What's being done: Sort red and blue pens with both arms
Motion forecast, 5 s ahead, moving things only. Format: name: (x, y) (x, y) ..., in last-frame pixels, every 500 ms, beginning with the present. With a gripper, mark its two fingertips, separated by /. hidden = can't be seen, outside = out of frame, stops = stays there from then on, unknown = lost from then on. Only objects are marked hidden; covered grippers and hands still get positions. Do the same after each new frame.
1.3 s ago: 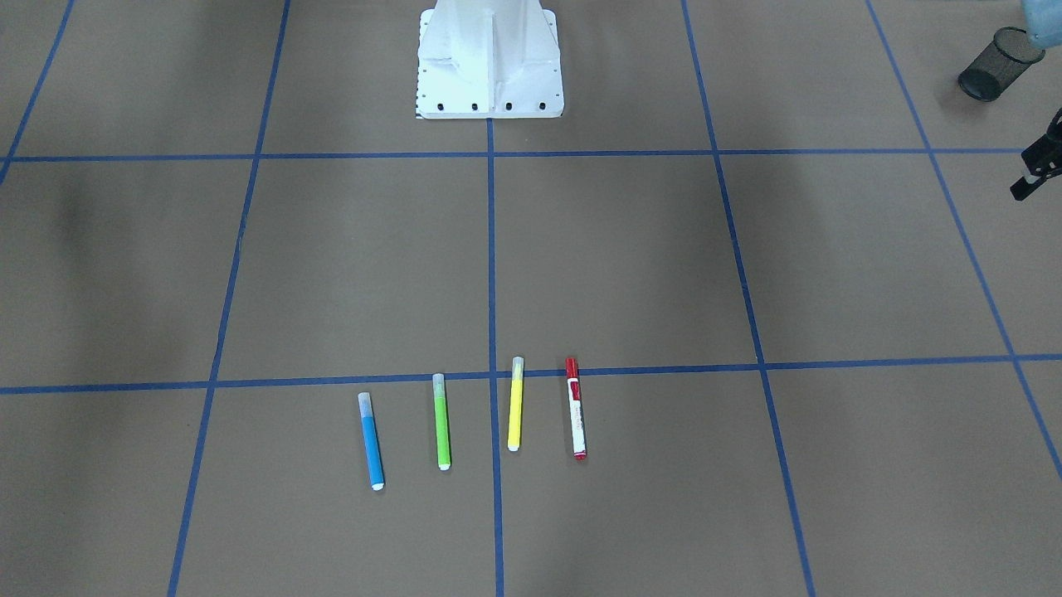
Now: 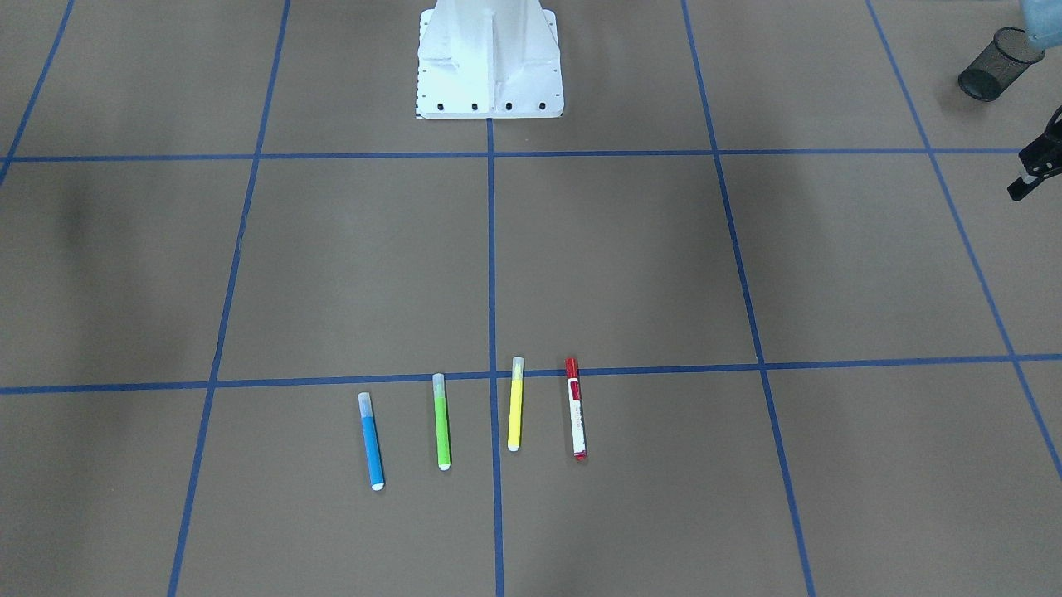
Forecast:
robot's left gripper: outside/(1015, 197) outside/(1011, 198) outside/(1000, 198) (1059, 211)/(994, 199) (1039, 219)/(974, 208) (954, 253)/(887, 241) (856, 281)/(786, 271) (754, 357)/(683, 350) (679, 405)/(615, 395) (633, 406)/(577, 400) (611, 411)/(568, 408)
robot's right gripper: outside outside outside outside outside outside outside (15, 223)/outside (86, 233)/(9, 250) (107, 234)/(31, 250) (112, 234)/(37, 250)

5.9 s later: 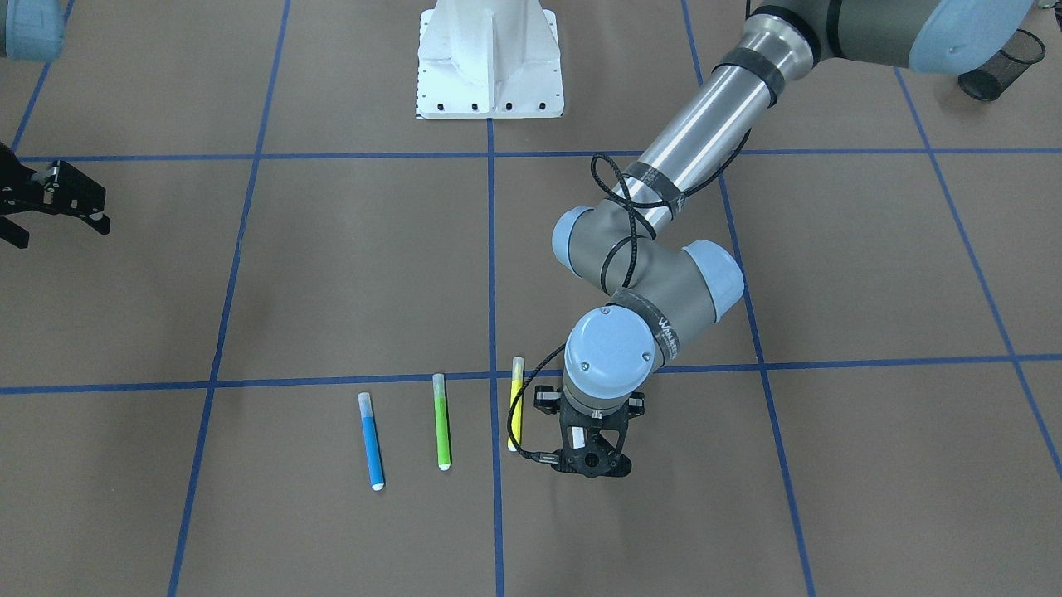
red and white pen: (576, 408) (576, 408) (598, 385) (631, 349) (664, 313) (781, 275) (902, 237) (1022, 199) (1056, 121) (1055, 81) (1050, 45)
robot's left gripper: (598, 416)/(567, 413) (588, 413)/(571, 412) (576, 415)/(565, 414) (581, 396)/(569, 395) (659, 321)/(647, 320) (807, 252)/(796, 251) (945, 205)/(935, 204) (1024, 208)/(1015, 206) outside outside outside
robot's right gripper: (112, 238)/(37, 253) (112, 239)/(37, 253) (112, 238)/(37, 253) (123, 250)/(47, 265) (192, 272)/(118, 285) (261, 295)/(189, 305) (285, 332)/(217, 342) (290, 337)/(222, 346) (290, 337)/(222, 346) (293, 347)/(224, 355) (293, 354)/(224, 359)

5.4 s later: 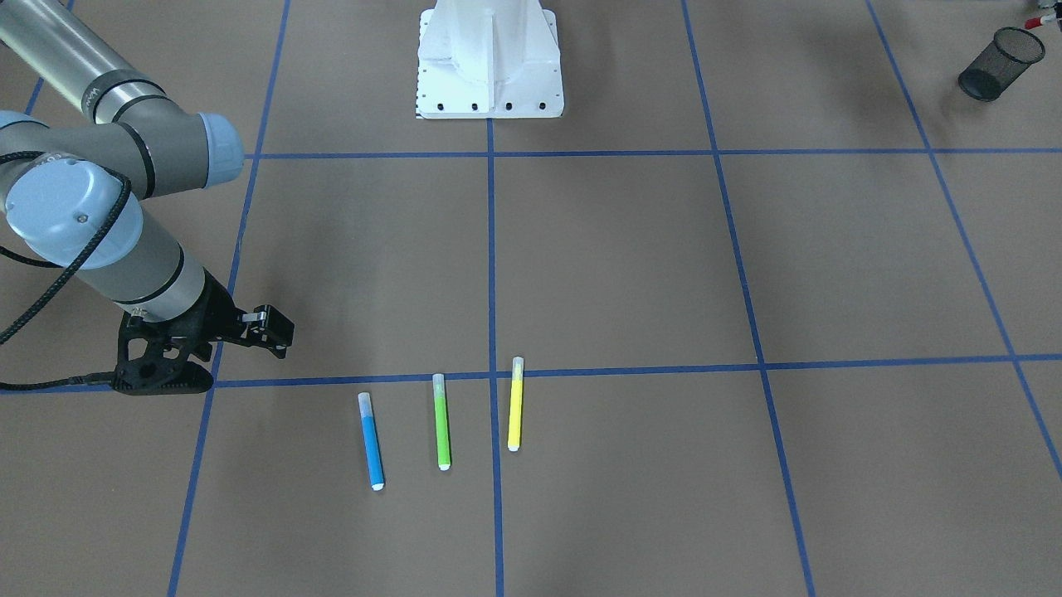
red and white pen: (1047, 17) (1015, 50) (1005, 61) stops
robot's left gripper: outside outside/(1060, 20) outside/(1041, 19) outside outside outside outside outside/(1036, 333) outside/(1032, 327) stops
robot's right gripper: (290, 358)/(222, 362) (289, 359)/(220, 363) (289, 359)/(221, 363) (290, 360)/(222, 363) (303, 372)/(235, 374) (339, 415)/(271, 416) (387, 443)/(324, 446) (394, 441)/(339, 446) (391, 441)/(358, 445) (390, 442)/(361, 445) (395, 439)/(366, 443)

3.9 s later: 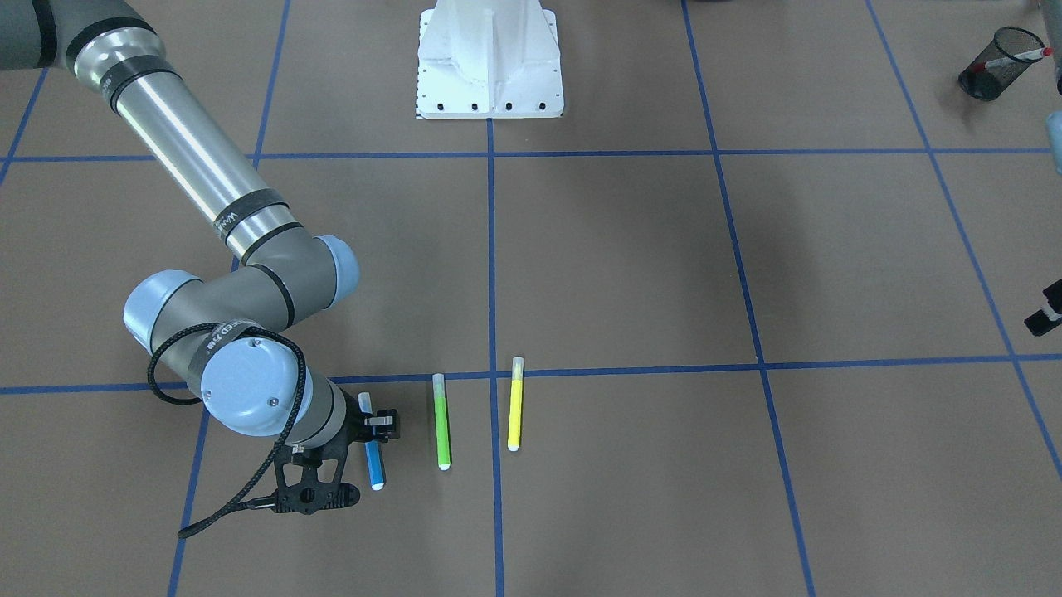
blue pen: (370, 441) (370, 441) (370, 441) (370, 441) (347, 436) (252, 412) (158, 388) hidden hidden hidden hidden
robot's left gripper: outside/(1032, 328) outside/(1032, 325) outside/(1031, 325) outside/(1032, 325) outside/(1032, 324) outside/(1031, 325) (1060, 334)/(1005, 331) (1020, 339)/(964, 335) (1014, 341)/(958, 338) stops
robot's right gripper: (394, 440)/(351, 445) (388, 442)/(360, 445) (395, 440)/(366, 444) (393, 438)/(368, 442) (380, 444)/(369, 445) (323, 437)/(311, 439) (194, 410)/(181, 411) (34, 342)/(19, 343) outside outside outside

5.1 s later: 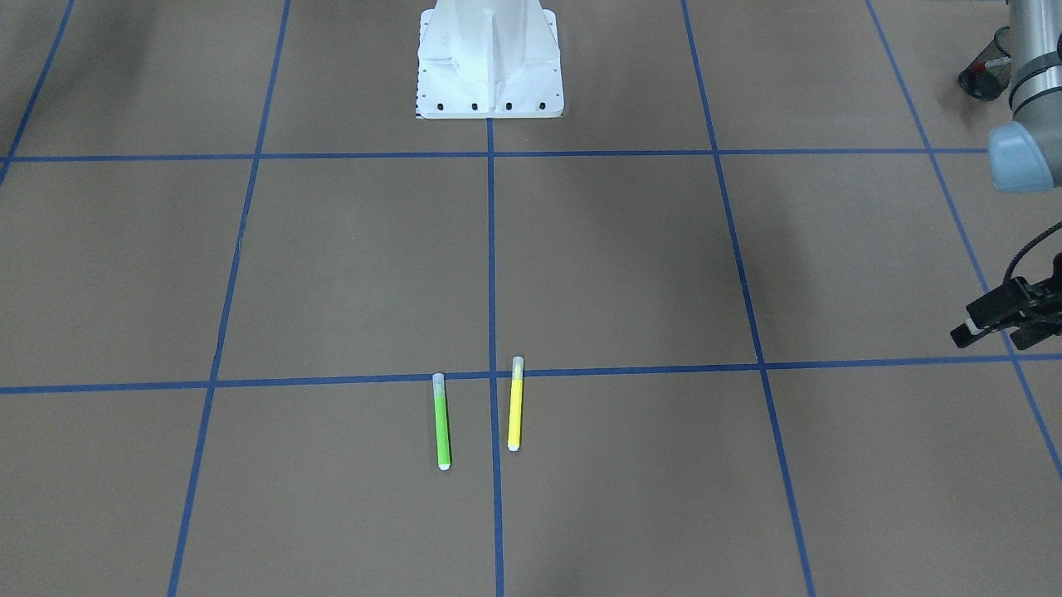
robot's left gripper: (1013, 345)/(957, 343) (1013, 345)/(957, 342) (1013, 344)/(957, 341) (1012, 341)/(956, 338) (1011, 339)/(956, 337) (1007, 338)/(953, 337) (1000, 337)/(946, 337) (983, 337)/(930, 337) (974, 336)/(921, 337) stops

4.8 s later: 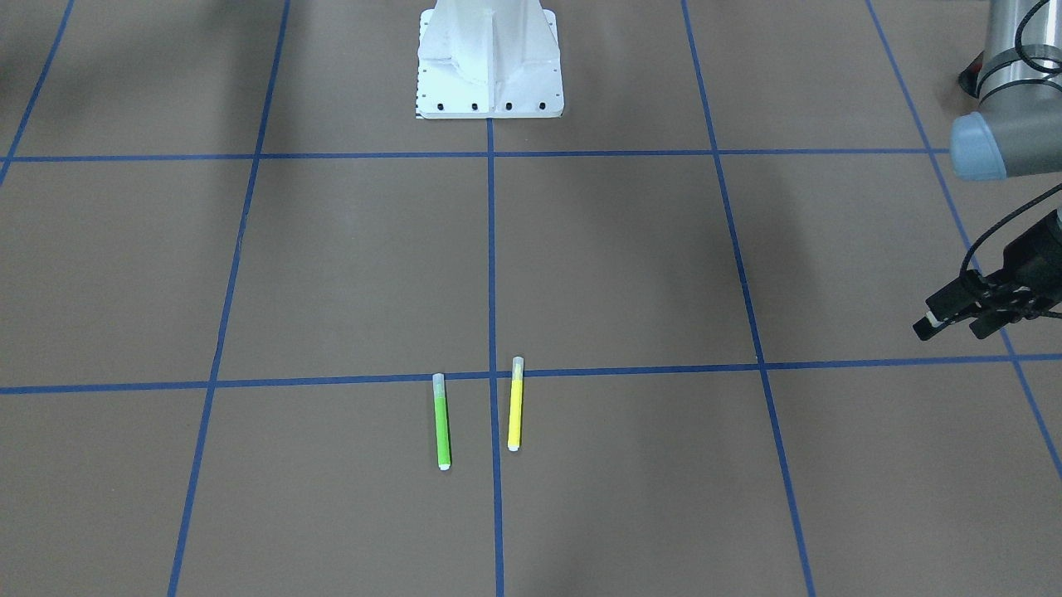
robot's left gripper: (973, 335)/(919, 335) (972, 333)/(918, 333) (971, 333)/(917, 332) (970, 331)/(917, 331) (969, 329)/(915, 329) (967, 327)/(913, 327) (964, 324)/(911, 324) (950, 319)/(898, 321) (941, 317)/(889, 319) (941, 313)/(890, 315) (951, 307)/(899, 306)

